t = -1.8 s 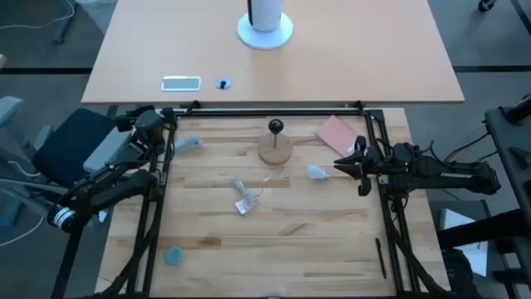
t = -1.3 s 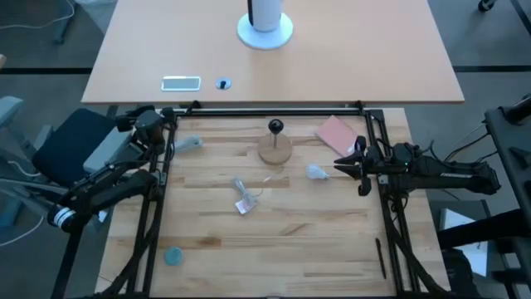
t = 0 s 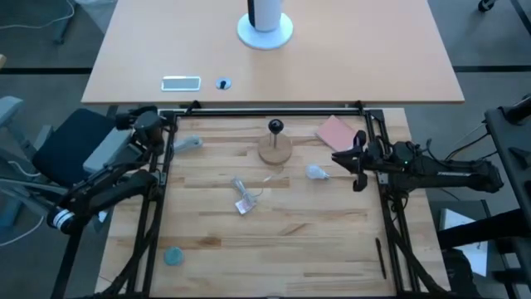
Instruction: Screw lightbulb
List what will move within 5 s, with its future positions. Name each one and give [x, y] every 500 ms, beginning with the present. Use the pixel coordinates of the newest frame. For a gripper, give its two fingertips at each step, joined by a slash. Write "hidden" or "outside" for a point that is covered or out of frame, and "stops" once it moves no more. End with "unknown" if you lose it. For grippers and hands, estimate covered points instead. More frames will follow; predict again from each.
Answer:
white lightbulb: [316, 172] [316, 172] [316, 172] [316, 172] [316, 172] [316, 172] [316, 172] [313, 162] [309, 144] [304, 127] [289, 114]
robot's left gripper: [141, 105]/[141, 105] [131, 103]/[131, 103] [194, 122]/[194, 122] [208, 122]/[208, 122] [227, 135]/[227, 135] [244, 153]/[244, 153] [252, 155]/[252, 155] [256, 158]/[256, 158] [255, 156]/[255, 156] [259, 135]/[259, 135] [260, 112]/[260, 112]
robot's right gripper: [331, 159]/[331, 157] [319, 150]/[319, 146] [311, 142]/[312, 140] [308, 148]/[309, 144] [321, 155]/[324, 148] [323, 177]/[326, 166] [319, 182]/[322, 170] [316, 182]/[318, 174] [310, 172]/[312, 166] [297, 136]/[298, 130] [282, 120]/[284, 114]

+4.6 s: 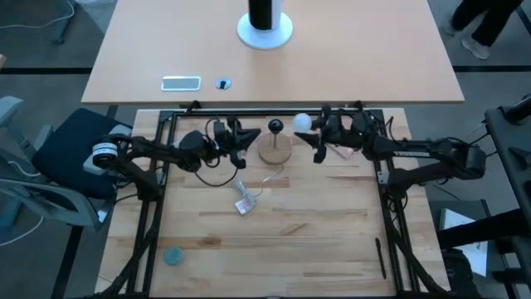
white lightbulb: [303, 124] [285, 112] [280, 110] [278, 112] [277, 113] [279, 115] stops
robot's left gripper: [261, 131]/[261, 131] [262, 110]/[262, 110] [254, 104]/[254, 104] [259, 107]/[259, 107] [261, 110]/[261, 110] stops
robot's right gripper: [295, 132]/[296, 125] [279, 118]/[280, 112] [272, 116]/[273, 110] [271, 118]/[272, 112] [270, 119]/[272, 113] [270, 121]/[272, 113] [269, 123]/[272, 114] [270, 123]/[273, 112] [273, 125]/[277, 112] [273, 130]/[277, 115] [290, 123]/[297, 108]

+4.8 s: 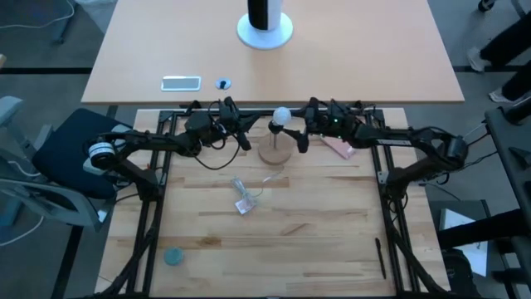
robot's left gripper: [262, 113]/[262, 113] [262, 114]/[262, 114] [264, 120]/[264, 120] [263, 124]/[263, 124] [269, 122]/[269, 122] [274, 121]/[274, 121] [274, 118]/[274, 118] [270, 120]/[270, 120] [270, 112]/[270, 112] stops
robot's right gripper: [280, 128]/[285, 113] [301, 111]/[307, 102] [299, 111]/[299, 111] [293, 109]/[293, 109] [295, 112]/[295, 112] [292, 114]/[292, 114] [292, 113]/[292, 113] [293, 111]/[293, 111] [292, 107]/[292, 107] [289, 108]/[289, 108] [287, 109]/[287, 109]

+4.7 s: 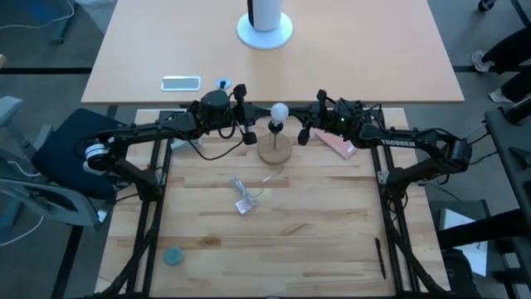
white lightbulb: [279, 114] [278, 114] [277, 114] [276, 115] [275, 113] [274, 112] [268, 109] [242, 99] hidden hidden [195, 124]
robot's left gripper: [269, 110]/[269, 110] [270, 115]/[270, 115] [269, 113]/[269, 113] [264, 115]/[264, 115] [267, 117]/[267, 117] [268, 117]/[268, 117] [261, 118]/[261, 118] [255, 115]/[255, 115] [246, 111]/[246, 111] [232, 105]/[232, 105] [208, 106]/[210, 108]

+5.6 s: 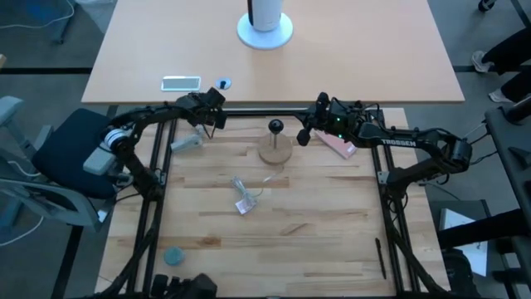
white lightbulb: [199, 126] [197, 129] [198, 133] [209, 129] [225, 118] [241, 107] [263, 101] [279, 106] [278, 103] [276, 106] [275, 110]
robot's left gripper: [201, 116]/[207, 118] [196, 123]/[203, 125] [193, 128]/[199, 130] [202, 129]/[208, 132] [206, 123]/[210, 124] [239, 96]/[241, 101] [261, 100]/[263, 105] [277, 105]/[279, 110] [276, 104]/[278, 112] [256, 93]/[260, 100] [264, 90]/[264, 91]
robot's right gripper: [291, 111]/[291, 111] [291, 112]/[291, 112] [292, 113]/[292, 113] [292, 113]/[292, 113] [292, 112]/[292, 112] [286, 106]/[286, 106] [274, 113]/[276, 103] [267, 112]/[270, 97] [269, 105]/[270, 97] [275, 106]/[276, 100] [267, 117]/[268, 112]

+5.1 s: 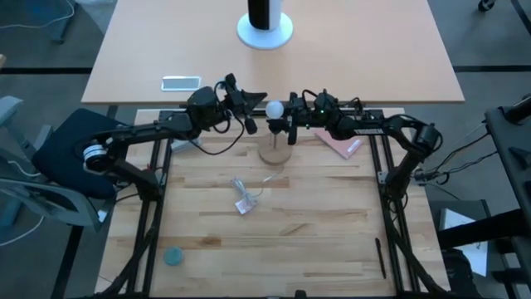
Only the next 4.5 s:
robot's left gripper: [266, 93]/[266, 93] [272, 101]/[272, 101] [273, 104]/[273, 104] [273, 105]/[273, 105] [273, 105]/[273, 105] [274, 108]/[274, 108] [274, 108]/[274, 108] [274, 108]/[274, 108] [270, 106]/[270, 106] [268, 115]/[268, 115]
robot's right gripper: [267, 118]/[267, 113] [267, 120]/[267, 114] [267, 123]/[268, 114] [269, 125]/[270, 113] [277, 128]/[278, 115] [290, 108]/[292, 99] [283, 103]/[284, 101] stops

